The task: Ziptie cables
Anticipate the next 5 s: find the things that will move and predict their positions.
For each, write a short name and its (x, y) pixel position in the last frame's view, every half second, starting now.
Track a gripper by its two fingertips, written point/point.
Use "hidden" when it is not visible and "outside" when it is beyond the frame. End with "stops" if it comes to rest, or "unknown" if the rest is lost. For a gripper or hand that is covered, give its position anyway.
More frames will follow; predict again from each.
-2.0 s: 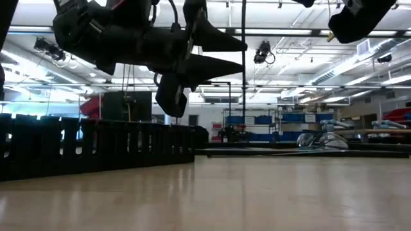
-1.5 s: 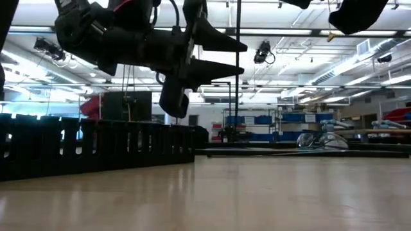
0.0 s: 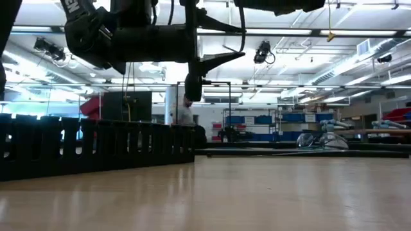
black zip tie: (242, 24) (247, 30) (251, 33) (251, 33) (250, 34) (247, 38) (244, 43) (239, 44) (229, 30) (218, 17) (210, 7)
left gripper: (245, 31)/(245, 54) (244, 38)/(243, 59) (246, 42)/(244, 58) (252, 38)/(251, 47) (255, 36)/(255, 39) (246, 41)/(246, 44) (238, 46)/(237, 49) (229, 46)/(228, 50) (220, 30)/(219, 34) (211, 15)/(210, 19) (204, 3)/(202, 7)
right gripper: (234, 1)/(235, 4) (239, 5)/(240, 10) (240, 6)/(241, 12) (236, 5)/(237, 10) (234, 4)/(235, 10) (237, 8)/(238, 14) (240, 13)/(241, 18) (242, 16)/(243, 21) outside outside outside

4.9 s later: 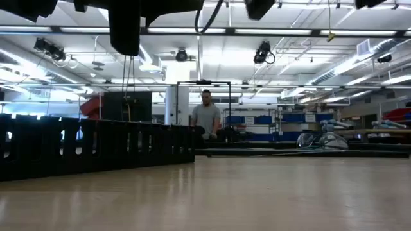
black zip tie: (209, 6) (212, 9) (214, 11) (212, 12) (211, 14) (210, 16) (209, 18) (209, 19) (209, 20) stops
left gripper: (204, 2)/(202, 6) (204, 5)/(203, 10) (204, 8)/(203, 13) (205, 8)/(203, 13) (203, 10)/(202, 15) (200, 8)/(199, 14) (199, 6)/(197, 12) (199, 6)/(197, 11) (200, 6)/(198, 11) (202, 5)/(200, 11) (204, 5)/(202, 10)

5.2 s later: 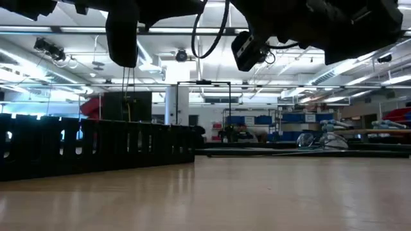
black zip tie: (210, 23) (210, 25) (211, 27) (211, 29) (204, 32) (197, 33) (190, 31) (199, 39) (206, 43) (208, 44) (210, 44)
left gripper: (205, 4)/(203, 10) (206, 6)/(204, 12) (206, 8)/(204, 14) (206, 10)/(205, 16) (206, 11)/(205, 17) (202, 9)/(200, 15) (188, 17)/(187, 22) (194, 37)/(192, 42) (199, 42)/(198, 47) (202, 41)/(200, 47) (204, 43)/(202, 48)
right gripper: (226, 0)/(227, 0) (223, 0)/(224, 0) (221, 0)/(221, 1) (220, 0)/(220, 1) (223, 0)/(215, 9) (224, 13)/(212, 35) (226, 8)/(215, 24) (217, 1)/(216, 6) (214, 3)/(215, 8) (214, 4)/(215, 10) (215, 9)/(215, 14)

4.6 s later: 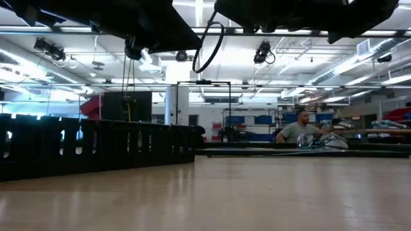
black zip tie: (209, 44) (210, 44) (212, 51) (211, 63) (210, 63) (212, 66) (211, 69) (212, 68) (213, 66) (211, 69) (210, 72)
left gripper: (202, 41)/(200, 47) (205, 43)/(203, 49) (211, 40)/(208, 47) (220, 35)/(214, 43) (224, 37)/(219, 45) (226, 39)/(223, 46) (226, 40)/(223, 46) (226, 39)/(223, 45) (226, 40)/(223, 46) (225, 44)/(222, 51) (224, 49)/(221, 56)
right gripper: (215, 4)/(215, 10) (215, 10)/(216, 15) (217, 21)/(217, 27) (219, 32)/(219, 37) (219, 29)/(220, 35) (219, 29)/(220, 35) (218, 28)/(218, 34) (217, 24)/(218, 30) (219, 16)/(219, 23) (219, 7)/(220, 13) (221, 5)/(220, 14)

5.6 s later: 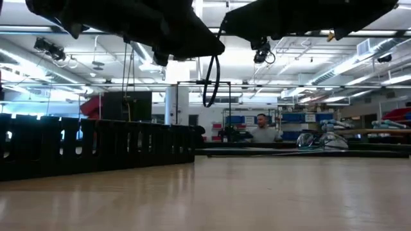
black zip tie: (213, 69) (213, 69) (214, 69) (214, 69) (213, 74) (211, 71) (210, 69) (210, 70) (215, 79) (227, 111) (243, 116)
left gripper: (225, 46)/(222, 53) (225, 47)/(222, 53) (225, 47)/(223, 54) (225, 47)/(223, 54) (225, 52)/(222, 58) (225, 50)/(223, 56) (225, 48)/(223, 54) (226, 47)/(223, 54) (229, 39)/(225, 50) (220, 30)/(210, 38) (197, 41)/(188, 48)
right gripper: (225, 14)/(221, 28) (226, 16)/(221, 29) (225, 15)/(221, 26) (223, 16)/(220, 24) (215, 29)/(215, 35) (215, 32)/(216, 37) (216, 31)/(217, 36) (217, 31)/(217, 36) (222, 42)/(224, 48) (226, 72)/(228, 76) (245, 84)/(247, 87)

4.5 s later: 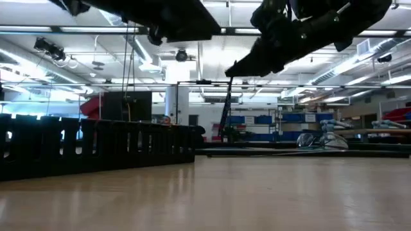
black zip tie: (226, 110) (243, 116) (259, 121) (262, 129) (259, 134) (256, 137) (256, 146) stops
left gripper: (221, 30)/(211, 38) (198, 40)/(189, 47) (175, 51)/(166, 57) (171, 53)/(162, 58) (171, 53)/(162, 58) (171, 53)/(162, 58) (171, 53)/(162, 58) (171, 53)/(163, 58) (172, 53)/(165, 59) stops
right gripper: (225, 71)/(227, 76) (244, 83)/(246, 87) (263, 96)/(266, 98) (267, 107)/(270, 109) (265, 112)/(269, 114) (261, 111)/(269, 113) (256, 87)/(263, 91) (270, 89)/(277, 94) (290, 116)/(298, 120) (257, 138)/(263, 141) (262, 144)/(269, 146)

